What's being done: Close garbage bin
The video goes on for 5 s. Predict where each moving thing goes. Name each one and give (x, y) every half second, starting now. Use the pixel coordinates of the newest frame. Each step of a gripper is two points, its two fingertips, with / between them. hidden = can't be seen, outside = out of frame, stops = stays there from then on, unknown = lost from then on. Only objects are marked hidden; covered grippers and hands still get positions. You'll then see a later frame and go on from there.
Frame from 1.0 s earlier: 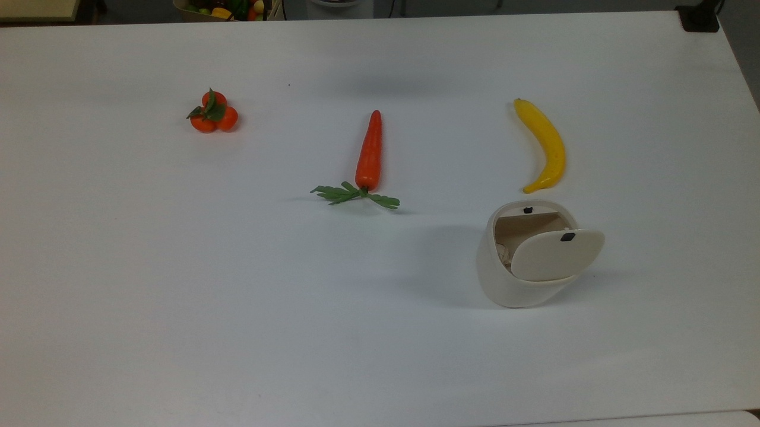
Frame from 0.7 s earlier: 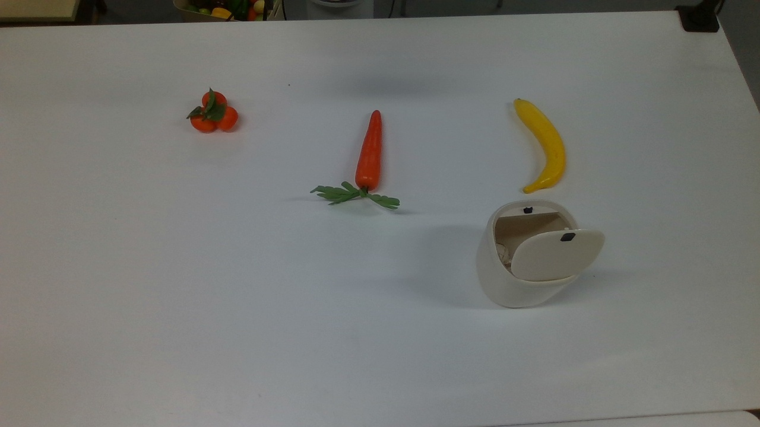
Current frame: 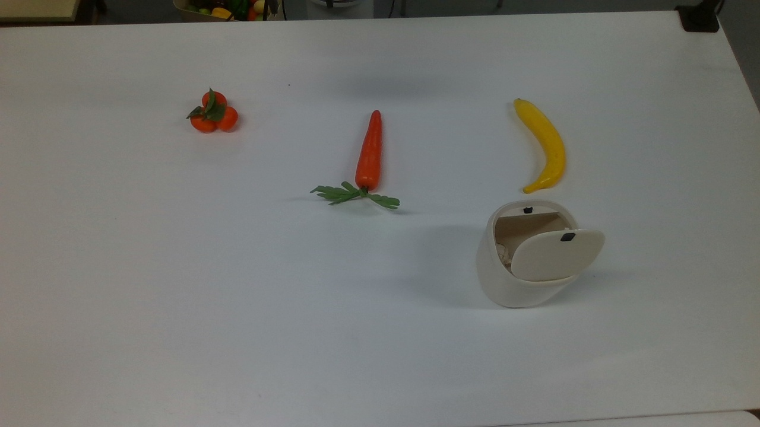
gripper: (278, 12)/(328, 7) (301, 14)/(312, 13) (308, 14)/(308, 14) (317, 17)/(319, 16) (351, 57)/(353, 57) (412, 87)/(413, 87) (470, 159)/(471, 159) (525, 216)/(525, 216) (545, 249)/(545, 249) (549, 255)/(549, 255) (557, 247)/(557, 247)

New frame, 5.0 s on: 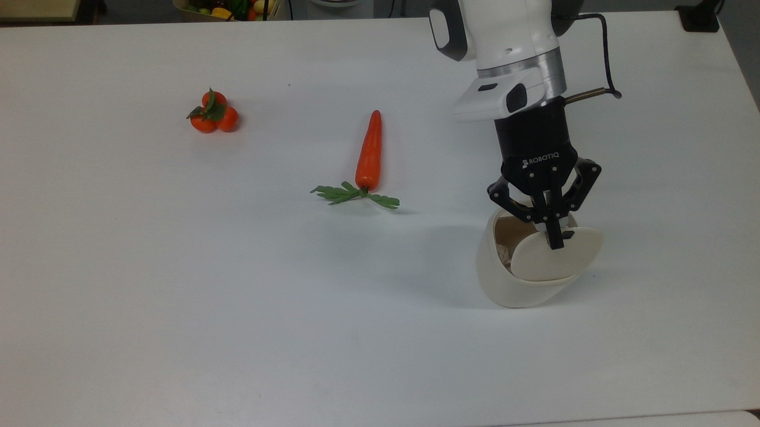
white garbage bin lid: (555, 254) (550, 245) (542, 239) stops
gripper: (557, 248)/(558, 248) (550, 231)/(551, 231) (531, 222)/(532, 222) (523, 219)/(523, 219) (522, 218)/(523, 218) (522, 218)/(523, 217) (521, 217)/(521, 217) (523, 215)/(523, 215) (517, 180)/(518, 179) (427, 119)/(473, 119) (349, 29)/(416, 39)

